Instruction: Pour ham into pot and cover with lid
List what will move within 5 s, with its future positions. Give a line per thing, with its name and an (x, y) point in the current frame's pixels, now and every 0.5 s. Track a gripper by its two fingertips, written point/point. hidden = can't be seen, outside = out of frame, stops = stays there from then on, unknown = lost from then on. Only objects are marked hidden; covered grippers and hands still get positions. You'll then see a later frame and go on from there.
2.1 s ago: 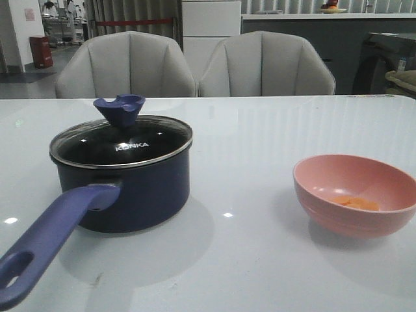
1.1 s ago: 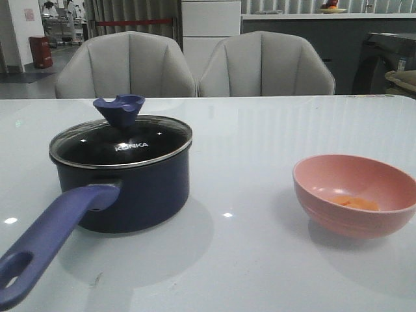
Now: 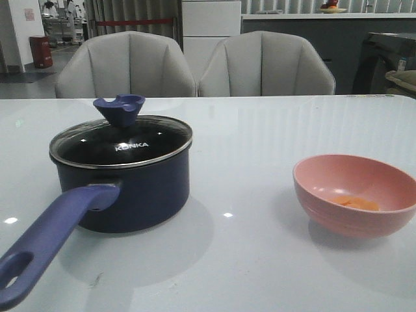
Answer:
glass pot lid with blue knob: (121, 136) (121, 136) (121, 136) (121, 136) (121, 136) (121, 136) (121, 137) (120, 137) (113, 126) (103, 109) (92, 92)
left gripper: outside outside outside outside outside (92, 94)/(151, 106) (93, 110)/(151, 124) (98, 116)/(148, 127) (92, 108)/(139, 116) (80, 91)/(128, 99) (68, 75)/(117, 81)

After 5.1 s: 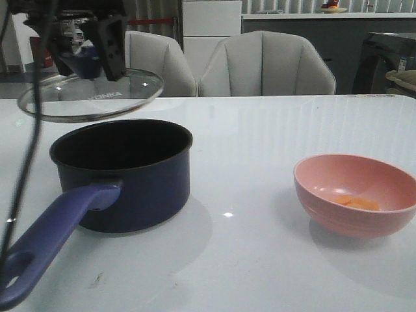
glass pot lid with blue knob: (90, 90) hidden hidden (1, 180) (3, 198) (5, 200) (8, 202) stops

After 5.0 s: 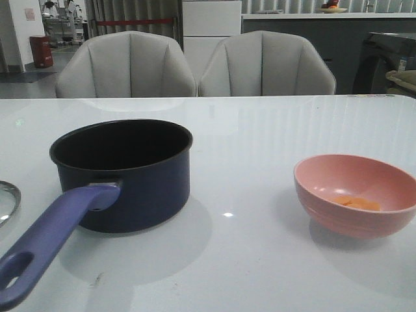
pink bowl: (356, 196) (356, 196) (356, 196) (356, 196) (356, 196) (356, 196) (272, 123) (186, 49) (131, 67) (110, 68) (104, 61)
orange ham slices: (355, 205) (355, 205) (355, 205) (355, 205) (355, 205) (355, 205) (272, 138) (188, 70) (135, 95) (114, 100) (107, 95)
right gripper: outside outside outside outside (404, 152)/(415, 157) (388, 205)/(412, 211) (305, 128)/(324, 134) (221, 48)/(234, 55) (167, 62)/(179, 68) (147, 63)/(160, 70) (140, 57)/(153, 63)

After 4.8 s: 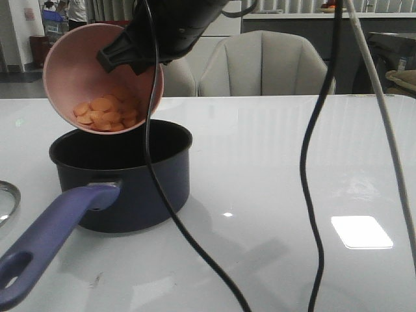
pink bowl: (103, 79) (106, 46) (114, 53) (109, 60) (103, 54) (141, 35) (226, 33) (320, 81) (351, 142) (349, 162) (347, 183)
orange ham slices: (108, 112) (107, 81) (114, 93) (121, 116) hidden hidden hidden hidden hidden hidden hidden
right gripper: (139, 72)/(152, 78) (143, 44)/(157, 51) (152, 54)/(165, 61) (143, 77)/(155, 83) (135, 83)/(146, 89) (168, 48)/(180, 56) (256, 29)/(270, 38) (344, 85)/(362, 94) (378, 129)/(400, 135) (374, 116)/(406, 117) (369, 102)/(412, 100)

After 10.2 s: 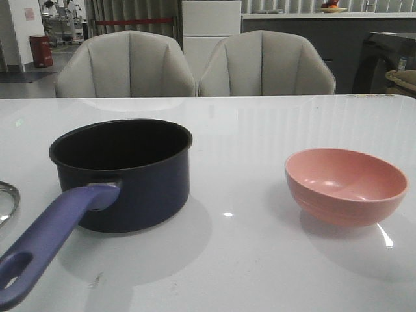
glass pot lid with blue knob: (8, 202) (8, 202) (9, 197) (10, 187) (10, 178) (14, 137) (37, 115) (74, 113) (110, 111) (114, 118) (117, 122)
left gripper: outside outside outside outside outside (0, 95)/(1, 103) (20, 93)/(30, 103) (55, 90)/(80, 101) (90, 87)/(130, 100) (94, 93)/(135, 106) (97, 97)/(137, 111)

